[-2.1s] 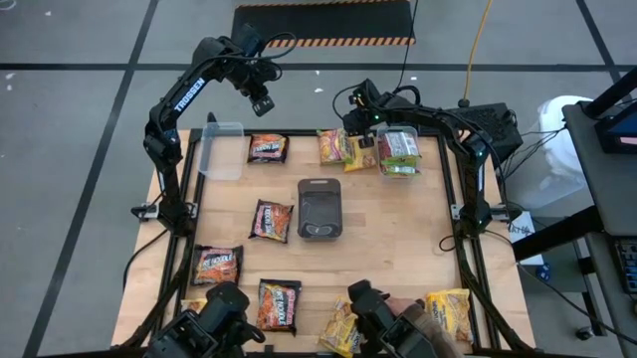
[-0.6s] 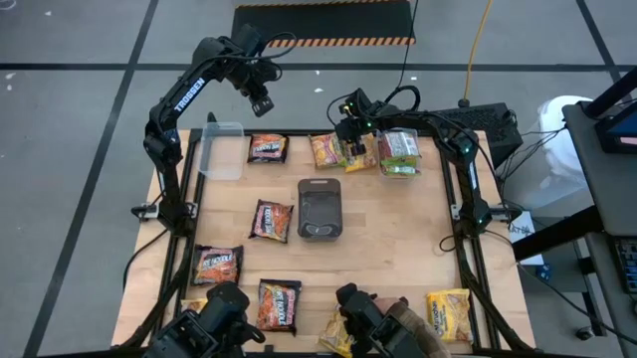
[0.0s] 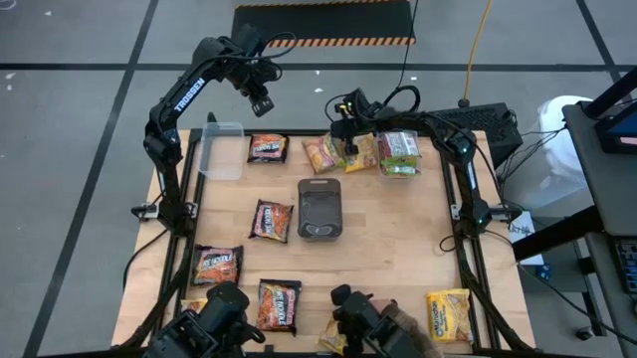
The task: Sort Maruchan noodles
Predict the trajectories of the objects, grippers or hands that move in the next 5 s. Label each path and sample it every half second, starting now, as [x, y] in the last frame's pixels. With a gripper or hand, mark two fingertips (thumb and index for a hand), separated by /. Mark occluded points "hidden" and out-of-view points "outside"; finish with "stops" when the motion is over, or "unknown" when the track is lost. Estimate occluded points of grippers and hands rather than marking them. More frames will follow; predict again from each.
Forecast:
green and pink noodle packet: [322, 153] [325, 151] [328, 149] [336, 146] [345, 137] [355, 130] [368, 125] [381, 123] [393, 132] [394, 131] [392, 136]
hand on the right: [360, 310]/[372, 297] [365, 312]/[376, 301] [371, 316]/[382, 305] [382, 324]/[393, 312] [397, 329]/[409, 319] [412, 334]/[424, 324] [438, 344]/[452, 334] [458, 351]/[474, 342] outside outside outside
robot's right gripper: [329, 135]/[329, 135] [334, 133]/[334, 133] [338, 132]/[338, 132] [344, 129]/[344, 129] [351, 123]/[351, 123] [360, 117]/[360, 117] [371, 109]/[371, 109] [390, 108]/[390, 108] [403, 119]/[403, 119] [404, 120]/[404, 120] [410, 130]/[410, 130]

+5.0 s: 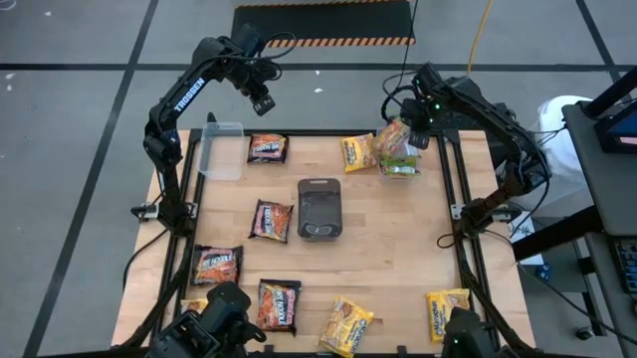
robot's left gripper: [268, 100]/[268, 100] [268, 100]/[268, 101] [273, 102]/[273, 102] [273, 102]/[274, 102] [273, 102]/[274, 102] [281, 97]/[281, 97] [336, 98]/[336, 98] [373, 99]/[373, 99] [386, 109]/[386, 109] [392, 126]/[392, 126] [392, 123]/[392, 123]
robot's right gripper: [410, 130]/[410, 130] [418, 143]/[418, 143] [414, 158]/[414, 158] [398, 152]/[398, 152] stops

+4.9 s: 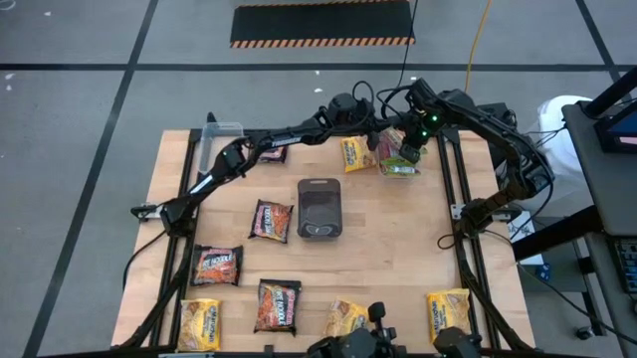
robot's left gripper: [392, 125]/[392, 125] [394, 128]/[395, 128] [391, 141]/[391, 141] [392, 141]/[392, 142] [392, 142]/[392, 142] [392, 143]/[392, 143] [397, 133]/[397, 134] [358, 108]/[358, 109] [293, 109]/[293, 109] [258, 139]/[258, 140] [212, 185]/[212, 185]
robot's right gripper: [399, 151]/[399, 151] [399, 152]/[399, 152] [399, 151]/[399, 151] [399, 151]/[399, 151] [399, 149]/[399, 149] [403, 136]/[403, 136] [406, 133]/[406, 133] [410, 130]/[410, 130] [413, 122]/[413, 122] [399, 139]/[399, 139] [390, 139]/[390, 139]

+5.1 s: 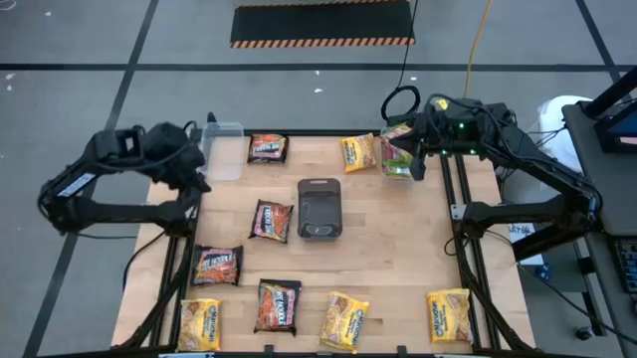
black and orange noodle packet: [271, 221] [271, 221] [271, 221] [271, 221] [272, 221] [272, 220] [271, 220] [273, 218] [272, 210] [275, 198] [288, 183]
robot's left gripper: [212, 191]/[212, 191] [232, 214]/[233, 215] [247, 238]/[247, 239] [247, 241]/[249, 245] [252, 234]/[253, 240] [256, 232]/[256, 238] [259, 237]/[260, 240] [265, 238]/[265, 238] [260, 218]/[260, 218] [266, 185]/[266, 185] [287, 169]/[287, 169]
robot's right gripper: [389, 141]/[389, 141] [382, 155]/[382, 155] [381, 163]/[381, 163] stops

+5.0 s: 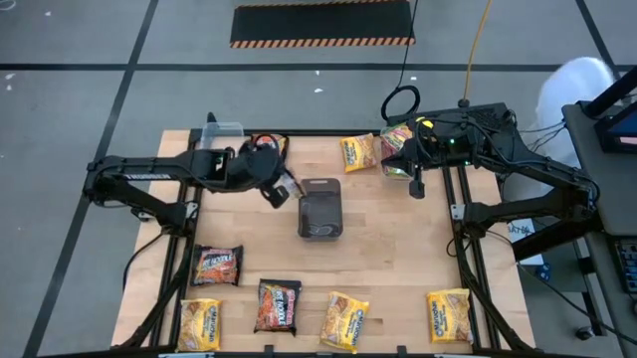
black and orange noodle packet: [288, 183] [316, 196] [328, 213] [334, 223] [340, 231] [339, 234] [340, 233] [353, 235] [353, 239] stops
dark gray plastic bin: [320, 209] [320, 209] [320, 209] [322, 211] [327, 213] [331, 219] [331, 220] stops
robot's left gripper: [287, 169]/[287, 169] [313, 183]/[313, 183] [325, 199]/[325, 199] [329, 209]/[329, 209] [331, 221]/[331, 221] [329, 226]/[329, 226] [331, 223]/[331, 223] [347, 226]/[347, 226] [346, 235]/[346, 235] stops
robot's right gripper: [381, 163]/[381, 163] [381, 163]/[381, 163] [381, 162]/[381, 162] [381, 162]/[381, 162] [381, 162]/[381, 162] [380, 161]/[380, 161] [377, 177]/[377, 177] [372, 178]/[372, 178] [377, 196]/[377, 196] [388, 223]/[388, 223] [376, 238]/[375, 234]

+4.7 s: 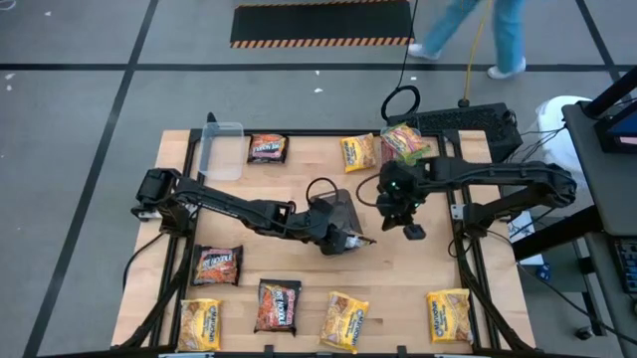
robot's left gripper: [346, 235]/[346, 235] [346, 237]/[346, 237] [344, 239]/[344, 239] [345, 237]/[345, 237] [344, 238]/[344, 239] [339, 242]/[339, 242] [339, 243]/[341, 244] [339, 242]/[341, 244] [334, 240]/[336, 242] [323, 235]/[325, 237] [311, 214]/[313, 216]
robot's right gripper: [383, 230]/[383, 230] [374, 241]/[371, 236] [372, 246]/[369, 241] [370, 245]/[368, 242] [368, 243]/[368, 243] [367, 243]/[367, 243] [364, 240]/[364, 240] [362, 238]/[360, 234] [360, 236]/[358, 230] [357, 227]/[356, 221] [357, 220]/[356, 214]

